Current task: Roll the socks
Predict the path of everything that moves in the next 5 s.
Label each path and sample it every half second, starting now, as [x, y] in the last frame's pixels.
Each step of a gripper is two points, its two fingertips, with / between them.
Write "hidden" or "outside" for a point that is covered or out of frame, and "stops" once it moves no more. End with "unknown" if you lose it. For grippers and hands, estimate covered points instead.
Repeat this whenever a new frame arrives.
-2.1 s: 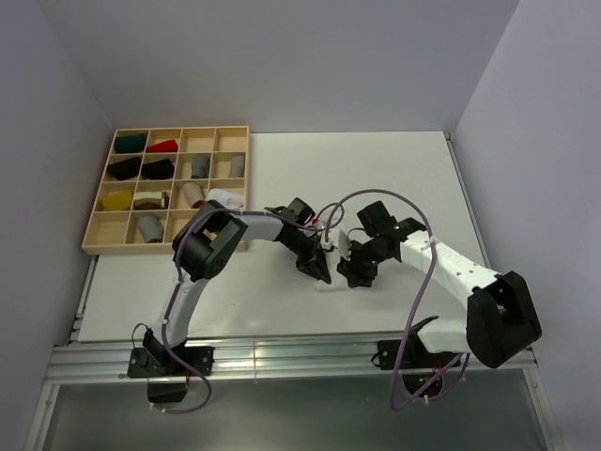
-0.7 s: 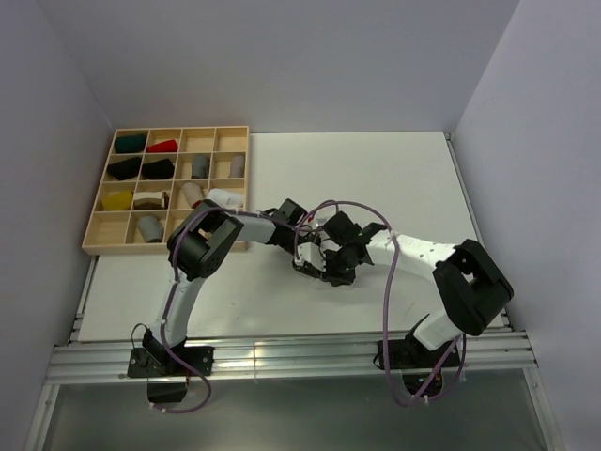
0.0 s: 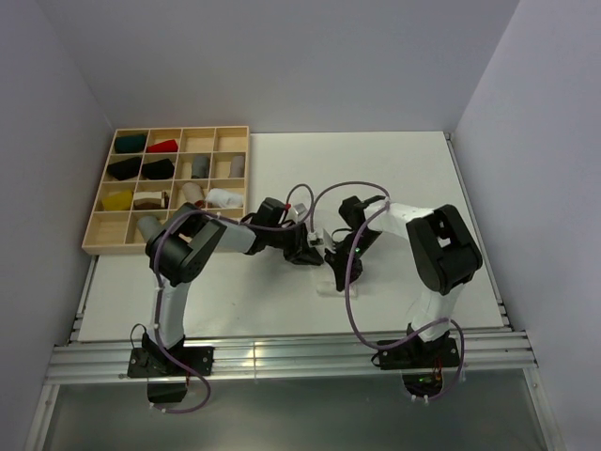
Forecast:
robot's left gripper: [320, 263]/[323, 262] [302, 254]/[305, 253] [332, 261]/[336, 265] [331, 278]/[335, 283] [333, 283]/[333, 284] [335, 285]/[335, 285] [330, 283]/[330, 283] [323, 282]/[323, 282] stops
robot's right gripper: [338, 289]/[338, 288] [342, 289]/[342, 288] [341, 284]/[342, 283] [341, 284]/[342, 283] [341, 284]/[342, 283] [338, 271]/[341, 268] [349, 240]/[354, 235] [352, 265]/[356, 255] [337, 283]/[338, 266] [332, 294]/[331, 276] [329, 290]/[329, 282]

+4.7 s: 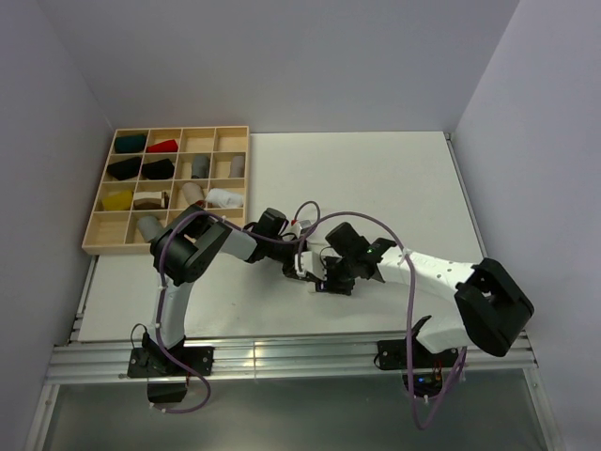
robot's left gripper: [319, 281]/[319, 281] [318, 281]/[319, 281] [316, 266]/[319, 265] [298, 233]/[301, 231] [264, 202]/[267, 201] [295, 235]/[301, 239] [317, 265]/[324, 271] [314, 269]/[320, 275] [314, 272]/[319, 277] [318, 274]/[320, 275] [312, 271]/[314, 272]
robot's right gripper: [330, 292]/[329, 277] [328, 288]/[327, 284] [327, 288]/[327, 285] [327, 289]/[327, 286] [327, 284]/[327, 282] [326, 281]/[326, 279] [325, 281]/[325, 280] [325, 281]/[325, 280] [325, 281]/[325, 280] [326, 280]/[326, 279] [326, 262]/[328, 257]

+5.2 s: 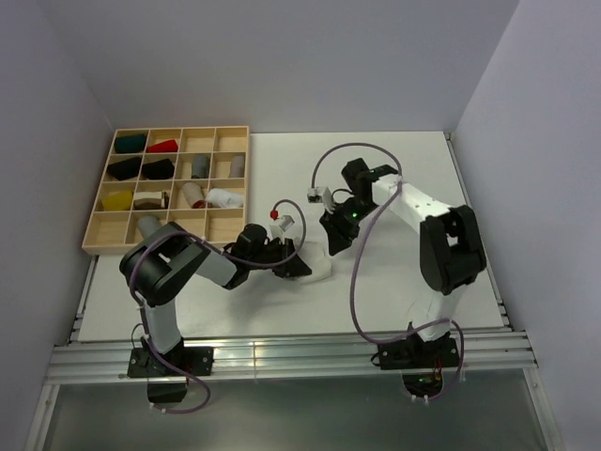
white sock: [313, 256] [308, 254] [306, 254] [305, 255] [305, 258] [307, 263] [313, 268] stops
robot's left gripper: [309, 271]/[310, 271] [307, 272]/[308, 272] [307, 278]/[307, 277] [307, 278]/[307, 278] [304, 276]/[305, 276] [295, 261]/[297, 261] [263, 241]/[266, 241] [283, 255]/[289, 258] [309, 273]/[315, 279] [318, 281]/[322, 287] [317, 280]/[321, 285]
robot's right gripper: [330, 254]/[332, 247] [329, 277]/[331, 260] [317, 281]/[316, 262] [316, 286]/[315, 273] [313, 283]/[313, 277] [317, 286]/[317, 282] [319, 284]/[318, 281] [321, 284]/[320, 282] [323, 288]/[323, 286] stops

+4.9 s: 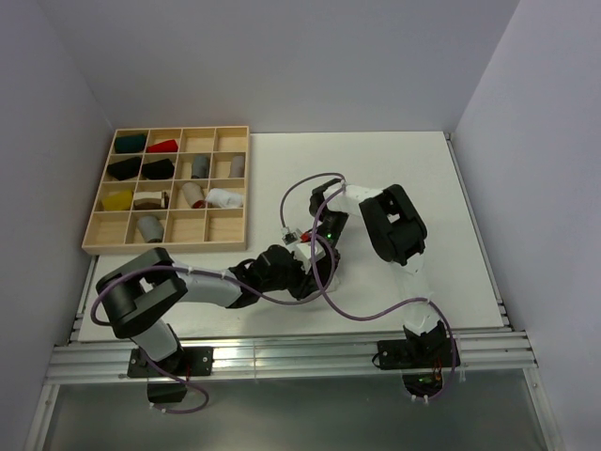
robot's left gripper: [316, 280]/[321, 286] [321, 280]/[322, 282] [322, 279]/[323, 280] [314, 275]/[315, 276] [320, 277]/[320, 277] [320, 282]/[321, 282] [318, 282]/[319, 281] [308, 274]/[312, 272] [284, 257]/[289, 257] [308, 264]/[314, 270] [316, 277]/[321, 285]
robot's right gripper: [324, 287]/[324, 286] [326, 285]/[327, 284] [325, 274]/[326, 268] [335, 255]/[338, 247] [335, 271]/[337, 257] [325, 288]/[325, 272] [324, 287]/[324, 282] [323, 284]/[323, 281] [324, 283]/[324, 281] [326, 286]/[326, 285] [329, 288]/[329, 286]

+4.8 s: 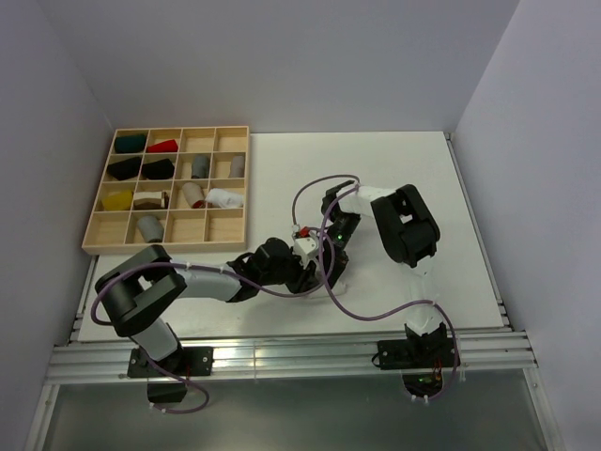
white sock: [321, 268] [322, 268] [325, 266] [327, 263] [328, 259] [328, 257] [326, 257] [323, 258] [319, 261] [321, 266] [322, 266]
robot's left gripper: [314, 277]/[320, 284] [319, 281]/[324, 290] [328, 287]/[328, 288] [329, 283]/[329, 283] [326, 278]/[326, 278] [326, 277]/[326, 277] [324, 280]/[324, 280] [321, 280]/[324, 279] [307, 271]/[311, 269] [278, 249]/[283, 248] [296, 250]/[305, 256]
robot's right gripper: [328, 288]/[328, 286] [328, 288]/[328, 286] [332, 288]/[332, 286] [331, 264]/[334, 257] [347, 256]/[351, 248] [341, 284]/[342, 269] [332, 285]/[332, 268] [330, 282]/[330, 277] [326, 281]/[325, 276] stops

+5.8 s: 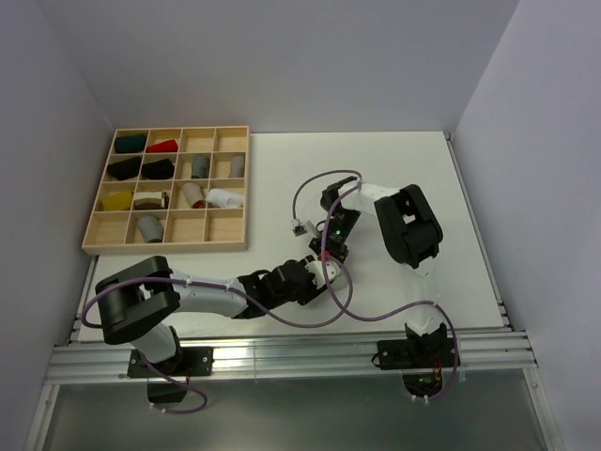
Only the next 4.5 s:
white sock: [325, 267] [326, 267] [328, 267] [330, 265] [333, 263] [336, 262] [337, 262] [335, 262] [333, 262] [329, 263]
robot's left gripper: [314, 273]/[321, 285] [322, 277]/[328, 289] [325, 279]/[327, 284] [323, 275]/[326, 278] [325, 272]/[327, 275] [330, 272]/[332, 275] [332, 274]/[334, 277] [333, 276]/[335, 278] [332, 276]/[334, 278] [325, 275]/[327, 277]
robot's right gripper: [329, 281]/[330, 280] [331, 283]/[331, 281] [331, 283]/[332, 281] [331, 271]/[335, 264] [350, 251]/[355, 242] [353, 269]/[357, 251] [344, 282]/[346, 261] [343, 286]/[344, 269] [342, 281]/[343, 273] [336, 280]/[337, 273]

